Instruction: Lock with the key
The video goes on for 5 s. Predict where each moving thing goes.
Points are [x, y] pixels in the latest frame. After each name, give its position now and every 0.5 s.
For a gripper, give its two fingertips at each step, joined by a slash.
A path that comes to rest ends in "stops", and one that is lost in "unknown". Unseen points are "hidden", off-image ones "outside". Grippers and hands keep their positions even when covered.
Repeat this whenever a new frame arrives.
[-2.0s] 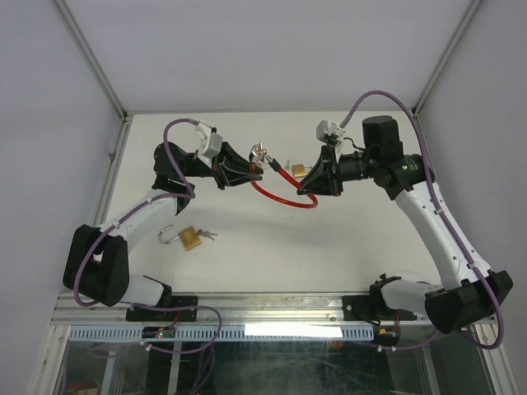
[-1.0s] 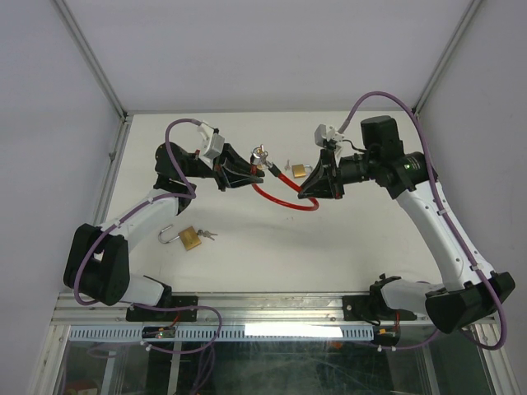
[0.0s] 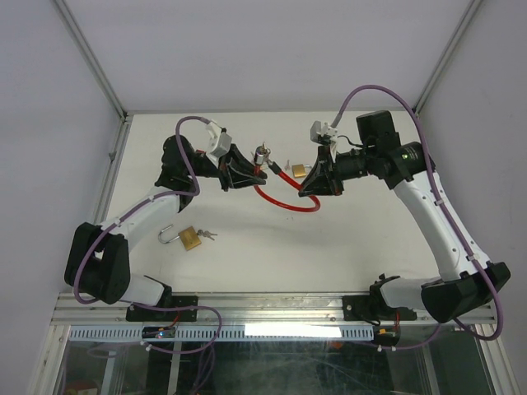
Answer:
red cable lock: [286, 183] [289, 183] [292, 183] [296, 183] [300, 183] [303, 184] [293, 186] [282, 182] [274, 178] stops
robot's left gripper: [267, 178]/[267, 181] [270, 182]/[269, 185] [272, 186]/[272, 189] [275, 189]/[275, 192] [280, 199]/[279, 202] [276, 192]/[276, 196] [277, 180]/[278, 182] [275, 172]/[276, 174] [265, 161]/[266, 163] [256, 154]/[259, 155] [270, 170]/[271, 172]
robot's right gripper: [300, 191]/[300, 190] [306, 190]/[307, 189] [309, 184]/[310, 183] [310, 178]/[310, 177] [309, 170]/[309, 169] [323, 170]/[323, 169] [317, 191]/[317, 190] [306, 201]/[306, 200] [298, 206]/[298, 205] [296, 205]/[296, 204] [308, 192]/[308, 191]

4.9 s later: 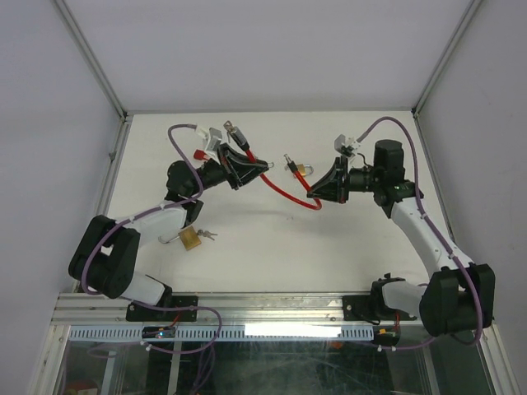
red cable lock: [275, 174] [282, 192] [288, 210] [295, 205] [304, 198] [295, 185] [282, 170] [280, 180] [283, 195] [293, 185] [293, 172]
robot's left gripper: [267, 164]/[268, 166] [277, 202]/[276, 205] [276, 215]/[274, 218] [283, 181]/[284, 184] [279, 179]/[279, 181] [281, 165]/[282, 168] [263, 134]/[265, 136] [276, 149]/[276, 152] [277, 156]/[277, 159] [266, 141]/[273, 157] [283, 120]/[293, 129]
robot's right gripper: [306, 193]/[307, 192] [311, 188]/[312, 187] [311, 212]/[310, 211] [325, 187]/[326, 186] [324, 199]/[328, 190] [338, 177]/[346, 148] [386, 136]/[399, 114] [300, 189]/[299, 162] [265, 172]/[265, 162] [283, 148]/[283, 146] [287, 134]/[288, 132]

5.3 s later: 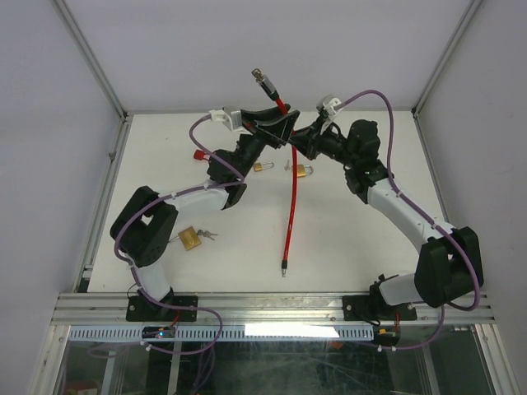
red cable lock: [293, 165] [298, 171] [298, 180] [297, 181] [297, 175] [293, 161] [279, 140] [284, 158] [281, 152] [278, 151] [292, 143]
robot's left gripper: [288, 105]/[296, 110] [296, 111]/[304, 121] [294, 122]/[292, 138] [292, 129]/[289, 144] [286, 129]/[279, 156] [292, 124]/[289, 143] [277, 101]/[284, 126] [282, 100]/[285, 102] [284, 106]/[286, 109] [302, 120]/[301, 124] [302, 122]/[296, 138]
robot's right gripper: [287, 135]/[288, 134] [296, 139]/[296, 138] [282, 159]/[282, 158] [283, 160]/[282, 159] [284, 155]/[283, 154] [281, 155]/[280, 154] [269, 132]/[270, 130] [275, 133]/[276, 131] [281, 155]/[290, 132] [273, 167]/[274, 145] [278, 155]/[278, 153]

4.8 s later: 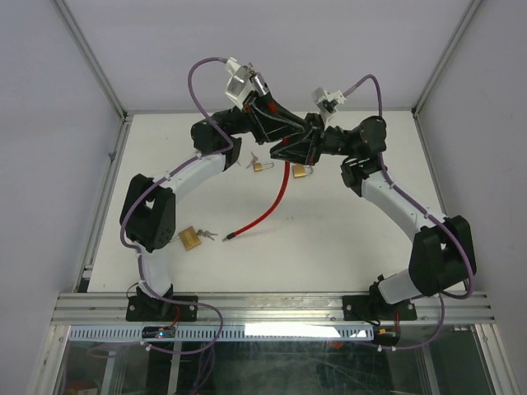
red cable lock: [278, 158] [307, 126] [304, 125] [301, 130] [297, 134] [298, 130] [296, 128] [289, 128] [286, 128] stops
robot's left gripper: [306, 124]/[305, 127] [282, 120]/[282, 141] [300, 113]/[306, 130] [309, 101]/[317, 111] [308, 104]/[314, 112] [307, 112]/[312, 118] [308, 112]/[309, 114] [301, 122]/[301, 125] [302, 126]/[301, 132] [304, 121]/[304, 134] [305, 124]/[305, 127]
robot's right gripper: [270, 153]/[270, 151] [292, 133]/[293, 130] [296, 132]/[298, 129] [293, 139]/[294, 137] [293, 139]/[295, 136] [294, 138]/[296, 136] [291, 149]/[299, 133] [285, 172]/[285, 143] [278, 164]/[278, 161] stops

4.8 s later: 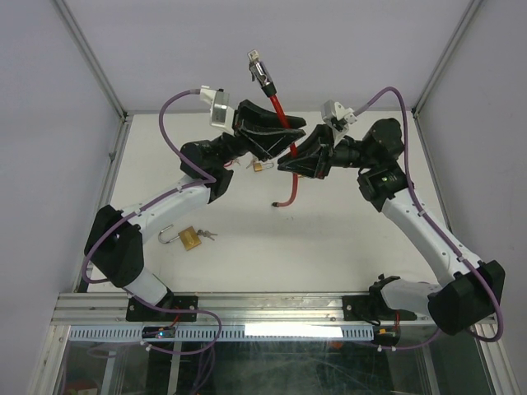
red cable lock: [285, 127] [283, 122] [282, 117] [282, 116] [282, 117] [282, 120] [279, 125] [272, 134] [271, 144] [281, 153] [282, 153]
robot's left gripper: [304, 121]/[304, 129] [304, 120]/[305, 123] [297, 101]/[298, 103] [294, 99]/[296, 101] [295, 101]/[296, 102] [296, 99]/[298, 100] [281, 87]/[283, 88] [267, 102]/[268, 105] [258, 121]/[260, 125] [265, 132]/[267, 136] [265, 132]/[267, 136]
robot's right gripper: [278, 163]/[278, 160] [288, 179]/[291, 145] [301, 245]/[286, 214] [271, 236]/[250, 224] [270, 195]/[253, 184] [259, 183]/[257, 182] [249, 197]/[248, 196] [264, 186]/[264, 182] [285, 164]/[286, 161] [284, 166]/[285, 163] [292, 161]/[292, 158]

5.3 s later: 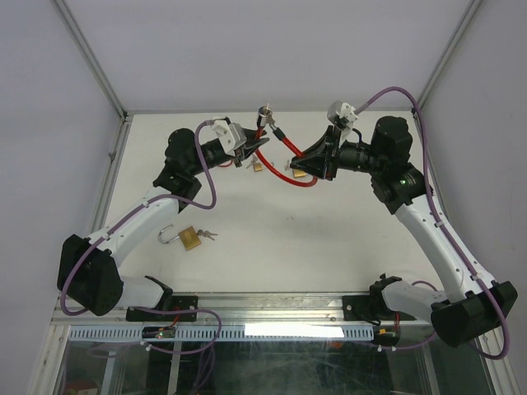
red cable lock: [282, 153] [284, 154] [286, 154] [289, 155] [292, 159] [293, 167] [292, 170] [291, 175] stops
robot's left gripper: [266, 134]/[268, 137] [266, 137]/[268, 141] [269, 137]/[270, 141] [270, 143]/[271, 147] [271, 146]/[272, 150] [274, 157]/[275, 161] [273, 162]/[274, 166] [273, 164]/[273, 168] [274, 169]/[275, 173] [273, 162]/[273, 165] [271, 158]/[273, 162]
robot's right gripper: [291, 162]/[292, 159] [295, 162]/[296, 160] [297, 163]/[298, 160] [308, 168]/[309, 165] [312, 168]/[314, 166] [314, 175]/[315, 173] [310, 181]/[311, 178] [311, 181]/[312, 178] [317, 176]/[318, 173] [317, 187]/[318, 184] [309, 190]/[310, 187]

